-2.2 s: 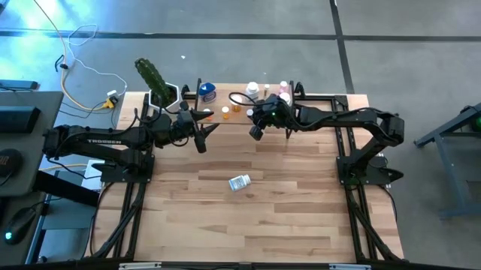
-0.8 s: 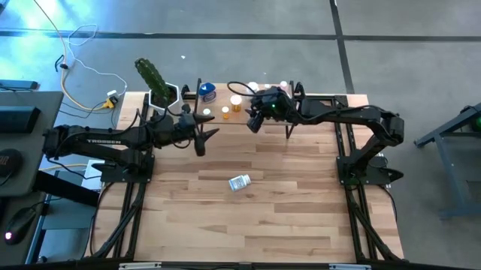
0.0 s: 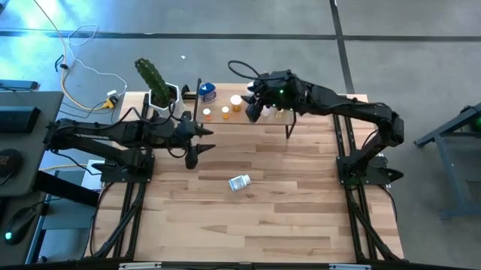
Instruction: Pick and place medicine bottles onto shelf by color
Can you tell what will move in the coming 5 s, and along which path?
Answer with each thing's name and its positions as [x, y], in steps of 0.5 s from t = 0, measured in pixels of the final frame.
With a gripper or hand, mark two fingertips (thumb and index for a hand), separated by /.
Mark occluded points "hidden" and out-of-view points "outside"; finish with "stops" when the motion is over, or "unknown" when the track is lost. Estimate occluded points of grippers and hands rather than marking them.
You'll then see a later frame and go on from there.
robot's left gripper: [213, 133]/[216, 145] [212, 141]/[214, 153] [222, 167]/[222, 180] [226, 175]/[227, 188] [228, 181]/[230, 193] [235, 175]/[239, 189] [236, 175]/[239, 189] [235, 177]/[239, 191] [236, 180]/[239, 192] [236, 185]/[237, 194] [239, 182]/[240, 192]
robot's right gripper: [241, 98]/[247, 90] [250, 89]/[255, 81] [254, 94]/[260, 86] [258, 98]/[263, 89] [260, 99]/[265, 90] stops

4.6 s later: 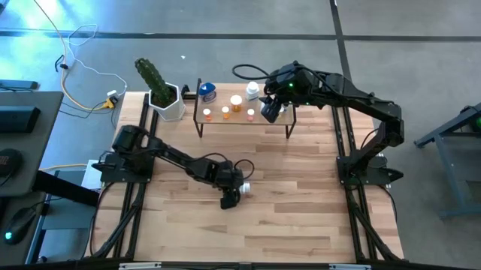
white medicine bottle with printed label: [239, 188] [243, 184] [241, 167] [239, 150] [233, 131] [230, 111] [225, 101] [221, 94] [220, 89] stops
robot's left gripper: [235, 185]/[236, 194] [240, 180]/[240, 191] [242, 167]/[242, 178] [239, 148]/[240, 159] [233, 128]/[235, 139] [230, 111]/[233, 122] [221, 91]/[229, 100] [217, 86]/[225, 96] stops
robot's right gripper: [260, 99]/[265, 90] [262, 95]/[268, 87] [261, 90]/[267, 83] [256, 81]/[263, 74] [255, 68]/[261, 61] [251, 72]/[256, 64] [246, 73]/[250, 61] [230, 84]/[234, 72] [224, 89]/[228, 78] stops

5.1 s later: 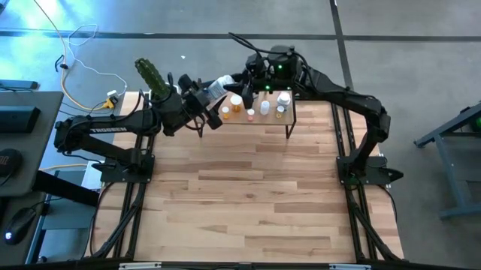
white medicine bottle with printed label: [221, 86] [229, 70] [233, 66] [236, 62] [237, 74] [238, 82] [239, 86] stops
robot's left gripper: [217, 83]/[227, 96] [210, 76]/[221, 87] [207, 72]/[219, 83] [206, 75]/[218, 84] [207, 75]/[219, 85] [206, 76]/[218, 86] [206, 76]/[218, 86] [206, 78]/[218, 88] [206, 78]/[218, 88] [206, 79]/[217, 89] [207, 82]/[218, 93]
robot's right gripper: [225, 85]/[227, 78] [236, 62]/[239, 56] [244, 50]/[247, 44] [237, 63]/[239, 56] [235, 77]/[237, 70] [236, 86]/[237, 79] [238, 89]/[239, 82] [239, 90]/[239, 83] [239, 91]/[240, 83] [238, 90]/[239, 81] [234, 86]/[236, 77]

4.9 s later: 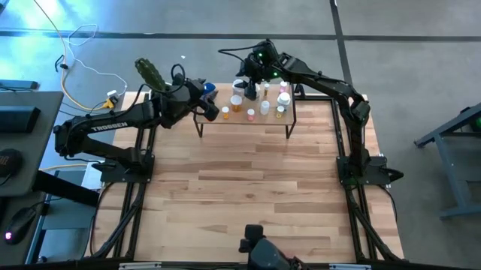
robot's left gripper: [206, 80]/[217, 91] [209, 95]/[217, 107] [200, 119]/[204, 132] [197, 139]/[197, 152] [195, 148]/[194, 160] stops
robot's right gripper: [234, 86]/[236, 77] [234, 78]/[237, 69] [225, 82]/[229, 73] [223, 86]/[228, 77] [244, 87]/[248, 78] [295, 91]/[299, 81] [313, 118]/[317, 109] [313, 142]/[313, 133] [308, 150]/[308, 142] [302, 154]/[302, 147] [302, 154]/[303, 147]

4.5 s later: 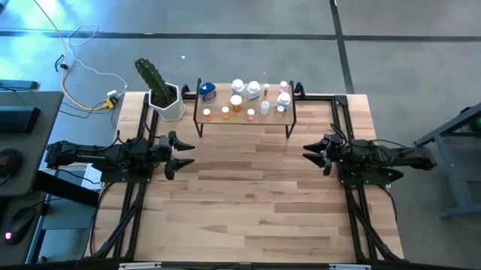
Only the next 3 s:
human hand: outside outside outside [4, 222]/[17, 222] [8, 222]/[20, 221] [11, 221]/[23, 220] [14, 221]/[26, 219]

